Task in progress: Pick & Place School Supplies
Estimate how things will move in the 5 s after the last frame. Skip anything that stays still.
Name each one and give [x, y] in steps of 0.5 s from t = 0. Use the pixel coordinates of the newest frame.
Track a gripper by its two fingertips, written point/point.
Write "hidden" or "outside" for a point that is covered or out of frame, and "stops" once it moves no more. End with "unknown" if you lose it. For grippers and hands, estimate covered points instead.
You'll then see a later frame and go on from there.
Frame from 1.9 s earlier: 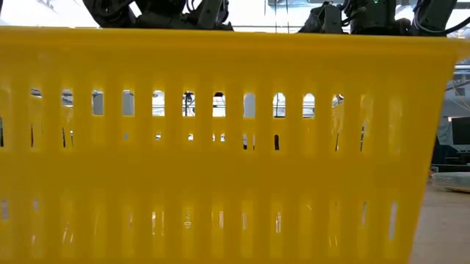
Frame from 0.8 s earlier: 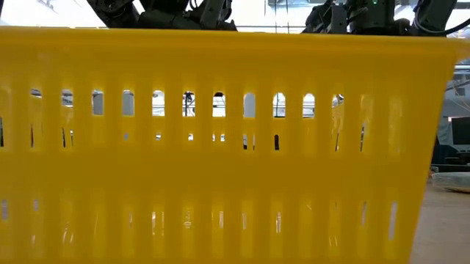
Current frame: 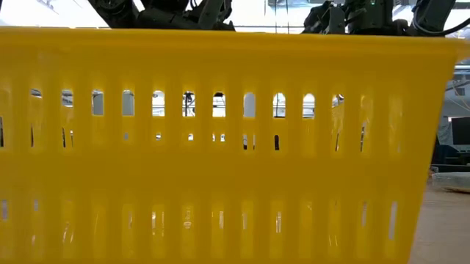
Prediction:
left gripper: [189, 73]/[211, 73] [191, 76]/[213, 76] [197, 89]/[219, 89] [195, 89]/[217, 89] [195, 86]/[217, 86] [195, 84]/[217, 84] [185, 80]/[207, 80] [176, 75]/[198, 75] [110, 73]/[132, 73] [81, 88]/[104, 87] [99, 116]/[124, 113]
right gripper: [323, 81]/[345, 81] [323, 82]/[345, 82] [288, 97]/[313, 101] [300, 111]/[322, 115] [316, 119]/[338, 122] [330, 125]/[352, 128] [320, 123]/[342, 127] [309, 122]/[331, 125] [314, 97]/[336, 101] [315, 93]/[337, 97] [322, 106]/[344, 110]

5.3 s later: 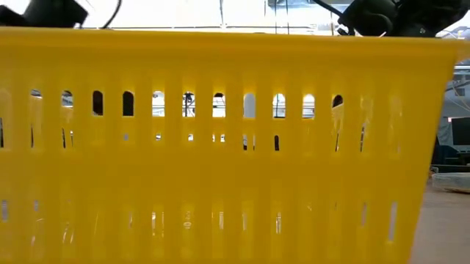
left gripper: [110, 132]/[136, 128] [144, 132]/[174, 128] [154, 158]/[184, 154] [157, 156]/[182, 154] [160, 155]/[181, 154] [169, 147]/[187, 147] [187, 131]/[203, 128] [198, 119]/[214, 115] [197, 114]/[216, 110] [195, 109]/[219, 106] [176, 114]/[203, 110]

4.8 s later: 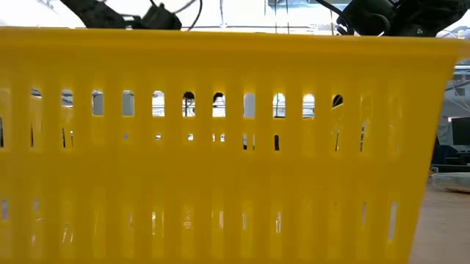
left gripper: [195, 106]/[220, 103] [149, 126]/[178, 122] [122, 152]/[152, 148] [117, 162]/[145, 158] [120, 165]/[141, 161] [121, 162]/[140, 158] [131, 143]/[147, 139] [162, 128]/[178, 125] [169, 139]/[185, 136] [162, 136]/[191, 132] [158, 120]/[187, 116]

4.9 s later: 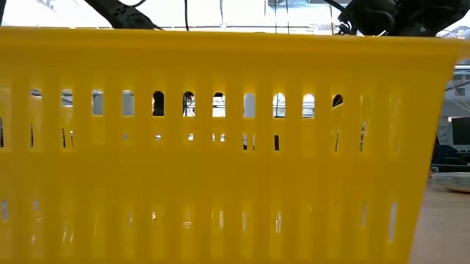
small blue item: hidden hidden hidden hidden hidden hidden [263, 147] [238, 124] [214, 103] [199, 131] [194, 141]
left gripper: [158, 128]/[187, 125] [158, 84]/[187, 81] [151, 62]/[180, 59] [112, 73]/[141, 69] [81, 81]/[110, 77] [81, 84]/[110, 80] [81, 84]/[110, 81] [79, 82]/[108, 78] [72, 78]/[101, 74] [67, 77]/[96, 73] [66, 77]/[95, 73]
right gripper: [327, 114]/[349, 117] [305, 117]/[330, 121] [278, 117]/[308, 123] [274, 132]/[306, 136] [270, 150]/[303, 154] [271, 164]/[295, 167] [266, 153]/[286, 156] [240, 124]/[258, 128] [215, 101]/[231, 107] [200, 128]/[217, 132] [192, 133]/[222, 139]

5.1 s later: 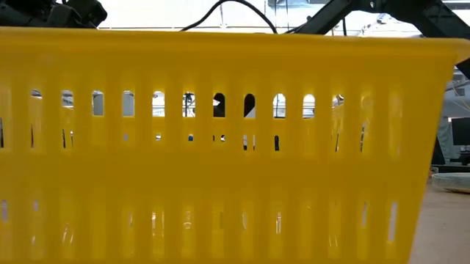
right gripper: [191, 132]/[224, 139] [200, 125]/[231, 130] [217, 122]/[246, 126] [239, 123]/[268, 126] [239, 112]/[268, 113] [306, 95]/[336, 98] [355, 125]/[388, 128] [377, 153]/[410, 157] [383, 169]/[416, 173] [390, 176]/[414, 180] [377, 152]/[396, 155]

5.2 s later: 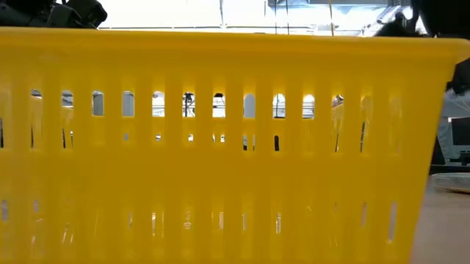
yellow and green stationery packet: hidden [312, 62] [253, 29] [246, 57] [238, 84] [230, 115] [184, 178] [151, 219] stops
left gripper: [66, 77]/[95, 73] [66, 77]/[95, 73] [66, 77]/[95, 73] [66, 77]/[95, 73] [66, 77]/[95, 73] [66, 77]/[95, 73] [68, 83]/[98, 80] [73, 106]/[102, 102] [83, 141]/[115, 137] [82, 155]/[120, 152] [66, 158]/[107, 154]
right gripper: [367, 136]/[386, 139] [319, 66]/[334, 73] [253, 22]/[264, 44] [252, 34]/[263, 53] [251, 46]/[262, 62] [240, 53]/[263, 72] [256, 47]/[292, 63] [302, 56]/[339, 65] [343, 73]/[380, 81] [351, 73]/[388, 81] [360, 73]/[397, 81]

